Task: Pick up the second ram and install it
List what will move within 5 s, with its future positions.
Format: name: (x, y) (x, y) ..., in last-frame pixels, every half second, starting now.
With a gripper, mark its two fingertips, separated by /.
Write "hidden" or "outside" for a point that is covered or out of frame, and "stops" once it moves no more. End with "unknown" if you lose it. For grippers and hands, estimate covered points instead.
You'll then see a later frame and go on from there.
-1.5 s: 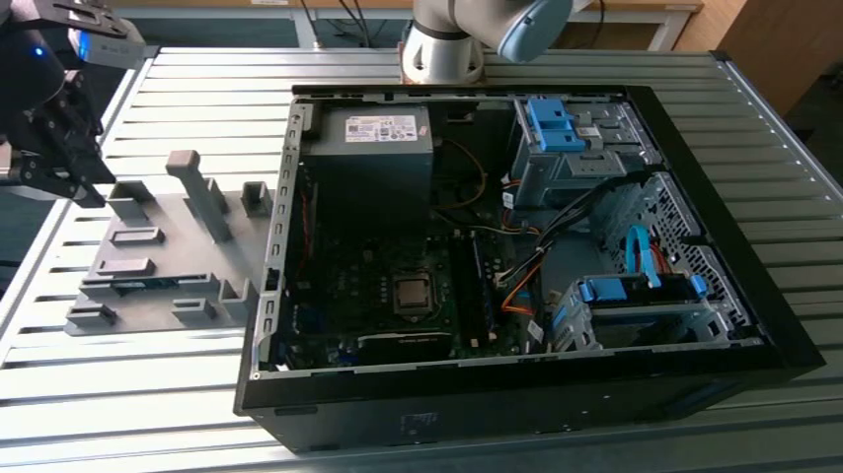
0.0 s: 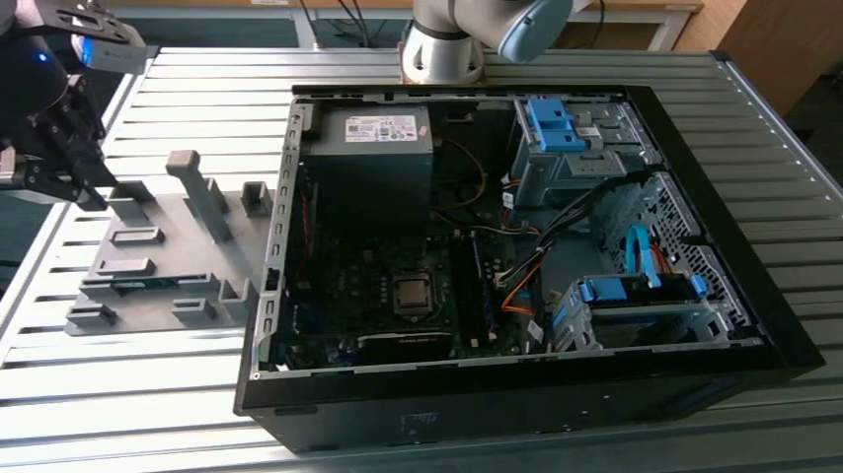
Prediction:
gripper: (108, 187)/(100, 210) (109, 188)/(100, 210) (109, 189)/(101, 211) (110, 190)/(102, 212) (110, 194)/(102, 216) (111, 200)/(102, 223) (112, 205)/(103, 228) (113, 208)/(105, 231) (114, 209)/(106, 231) (114, 212)/(107, 235) (116, 216)/(108, 239)

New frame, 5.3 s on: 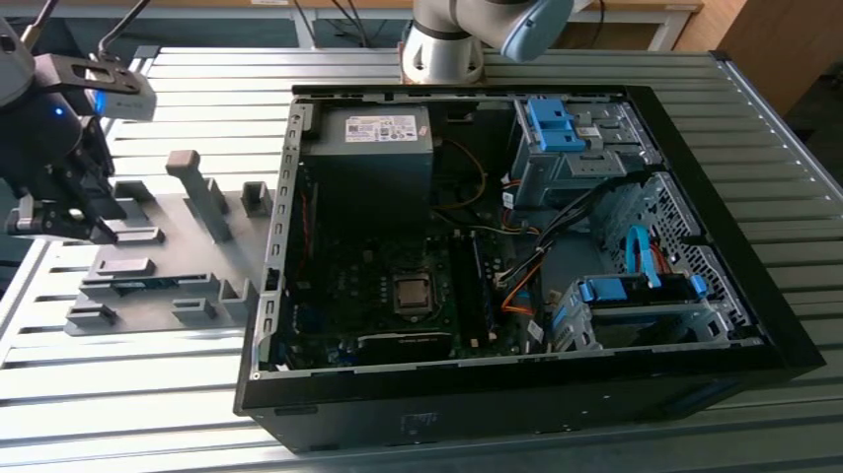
gripper: (117, 219)/(110, 242) (120, 223)/(112, 246) (121, 226)/(114, 248) (122, 226)/(114, 249) (122, 228)/(115, 250) (122, 230)/(115, 253) (124, 233)/(116, 255) (125, 238)/(118, 260) (125, 238)/(118, 261) (126, 241)/(119, 263) (128, 245)/(121, 267)

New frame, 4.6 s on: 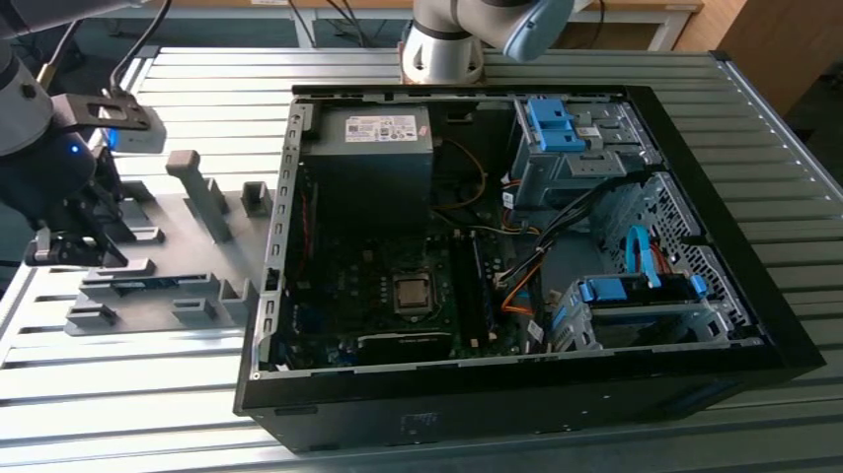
gripper: (126, 242)/(120, 264) (129, 245)/(122, 268) (130, 248)/(124, 271) (131, 251)/(125, 274) (133, 253)/(126, 275) (134, 255)/(128, 277) (137, 258)/(131, 280) (138, 261)/(132, 283) stops

